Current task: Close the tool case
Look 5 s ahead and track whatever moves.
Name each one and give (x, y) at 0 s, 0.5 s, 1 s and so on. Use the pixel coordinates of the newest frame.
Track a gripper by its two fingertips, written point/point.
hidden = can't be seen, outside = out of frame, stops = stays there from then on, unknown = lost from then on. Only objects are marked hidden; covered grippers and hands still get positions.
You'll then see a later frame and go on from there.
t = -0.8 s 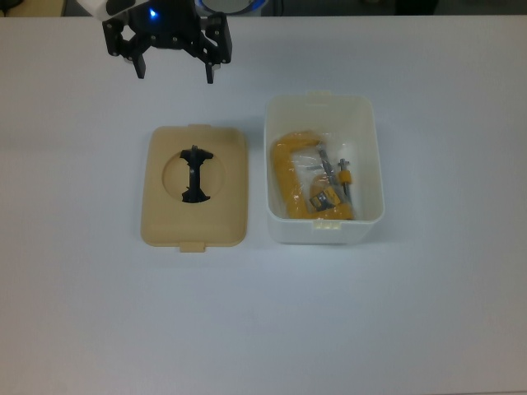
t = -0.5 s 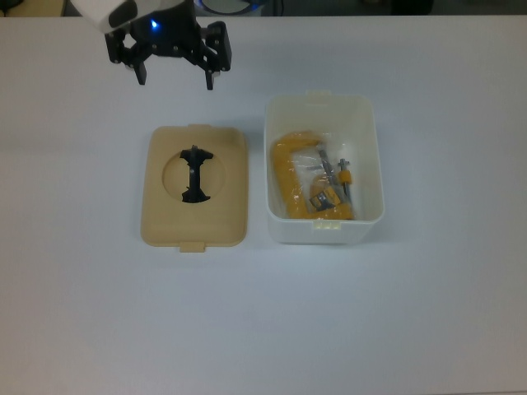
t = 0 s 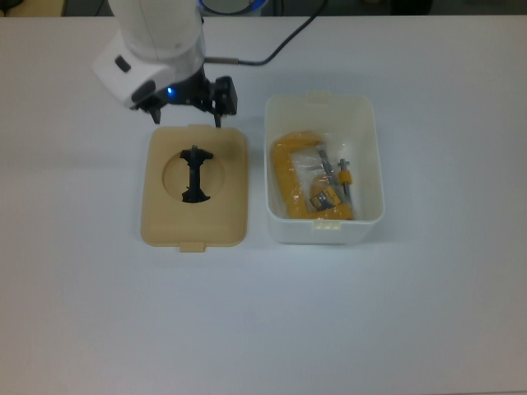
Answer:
tan lid with black handle: (195, 186) (195, 186) (195, 186) (195, 186) (194, 186) (185, 177) (178, 161) (194, 142) (246, 140) (282, 138) (307, 142)
gripper: (162, 122)/(217, 125) (163, 150)/(214, 153) (170, 164)/(220, 166) (182, 167)/(216, 168) (195, 168)/(201, 168) (181, 162)/(186, 162) (173, 136)/(179, 137) (188, 115)/(195, 115) (242, 112)/(249, 112) (298, 108)/(305, 108) (308, 116)/(314, 116)

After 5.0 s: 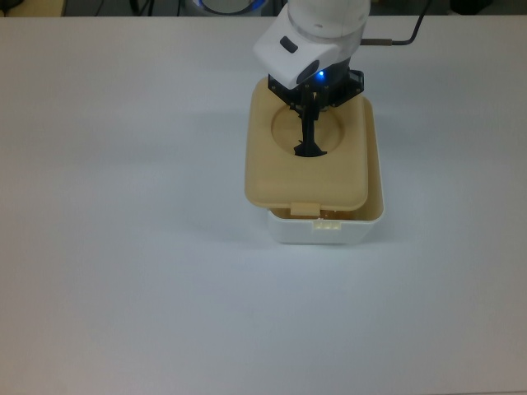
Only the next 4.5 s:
tan lid with black handle: (307, 142) (319, 146) (322, 150) stops
gripper: (308, 116)/(314, 116) (320, 120)/(326, 120) (325, 128)/(334, 129) (305, 128)/(347, 131) (288, 102)/(346, 106) (238, 101)/(296, 108) (167, 102)/(226, 111) (133, 98)/(191, 110) (125, 97)/(183, 109) (123, 98)/(180, 109)

